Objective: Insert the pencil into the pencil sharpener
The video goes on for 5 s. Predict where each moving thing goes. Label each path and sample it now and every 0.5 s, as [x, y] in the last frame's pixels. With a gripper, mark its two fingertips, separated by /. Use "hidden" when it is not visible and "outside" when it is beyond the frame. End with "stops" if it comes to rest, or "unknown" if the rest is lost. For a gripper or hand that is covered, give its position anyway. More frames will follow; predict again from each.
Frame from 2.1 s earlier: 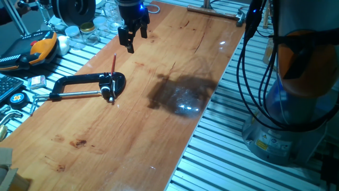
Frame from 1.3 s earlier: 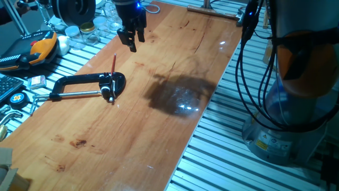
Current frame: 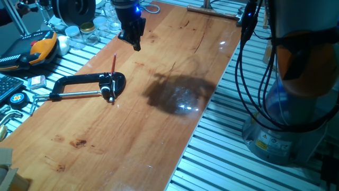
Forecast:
gripper: [137, 49]/[137, 49] [135, 52]/[135, 52] [133, 50]/[133, 50] [132, 55]/[132, 55] [132, 54]/[132, 54] [132, 54]/[132, 54] [130, 53]/[130, 53] stops

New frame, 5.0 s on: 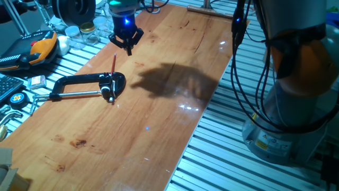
gripper: [129, 53]/[129, 53] [125, 53]/[125, 53] [123, 54]/[123, 54] [122, 58]/[122, 58] [122, 60]/[122, 60] [123, 62]/[123, 62] [123, 62]/[123, 62] [123, 62]/[123, 62] [122, 62]/[122, 62] [121, 62]/[121, 62] [118, 61]/[118, 61]

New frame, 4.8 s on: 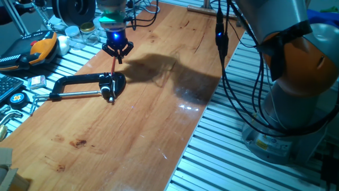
gripper: [120, 62]/[120, 62] [117, 60]/[117, 60] [116, 61]/[116, 61] [116, 61]/[116, 61] [116, 61]/[116, 61] [116, 61]/[116, 61] [113, 63]/[113, 63] [112, 62]/[112, 62] [112, 61]/[112, 61] [109, 61]/[116, 60] [108, 61]/[117, 61]

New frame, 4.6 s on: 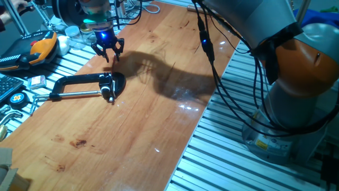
red pencil: [113, 64] [113, 64] [113, 64] [113, 64] [113, 64] [113, 64] [113, 64] [113, 64] [112, 64] [110, 62] [108, 59]
gripper: [108, 61]/[117, 60] [108, 62]/[116, 61] [108, 64]/[115, 63] [108, 65]/[114, 65] [108, 66]/[114, 65] [108, 66]/[114, 66] [108, 67]/[115, 67] [109, 67]/[114, 67] [111, 66]/[112, 66] [110, 63]/[112, 63] [108, 60]/[110, 60]

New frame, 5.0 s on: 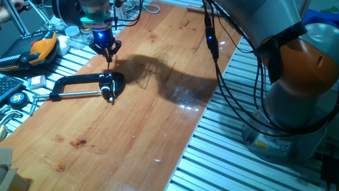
red pencil: [108, 59] [107, 60] [106, 61] [106, 63] [106, 64] [106, 66] stops
gripper: [108, 60]/[110, 60] [107, 59]/[109, 59] [105, 61]/[107, 61] [105, 64]/[107, 64] [106, 65]/[108, 65] [106, 67]/[108, 66] [106, 67]/[107, 67] stops

